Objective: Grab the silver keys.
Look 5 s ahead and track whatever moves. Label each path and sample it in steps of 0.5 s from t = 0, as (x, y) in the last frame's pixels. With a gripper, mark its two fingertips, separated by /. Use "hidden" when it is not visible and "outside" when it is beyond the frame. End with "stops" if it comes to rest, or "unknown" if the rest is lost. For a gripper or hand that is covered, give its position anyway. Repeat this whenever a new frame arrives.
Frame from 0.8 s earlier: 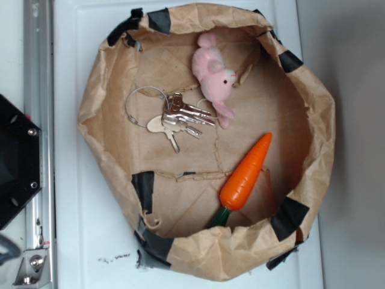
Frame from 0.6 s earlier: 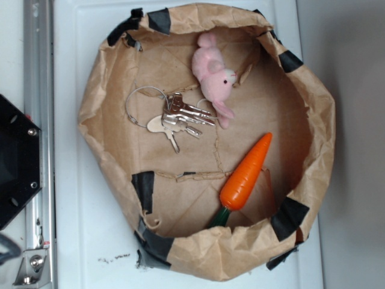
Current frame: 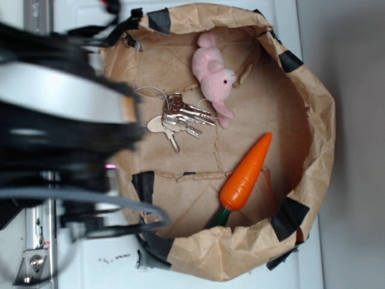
black robot gripper: (102, 63)/(105, 181) (158, 63)/(155, 169) (185, 64)/(176, 164) (176, 60)/(167, 161) (173, 55)/(166, 155) (176, 54)/(168, 148) (179, 48)/(171, 131) (169, 52)/(159, 132) (155, 61)/(146, 136) (152, 69)/(143, 141) (154, 75)/(146, 144)

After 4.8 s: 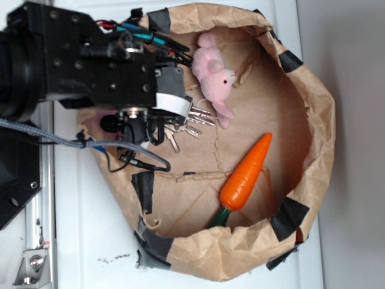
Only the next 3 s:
black robot gripper: (154, 73)/(146, 143) (153, 77)/(146, 144) (152, 84)/(147, 139) (151, 97)/(148, 125) (152, 106)/(150, 116) (155, 109)/(154, 118) (168, 108)/(166, 118)

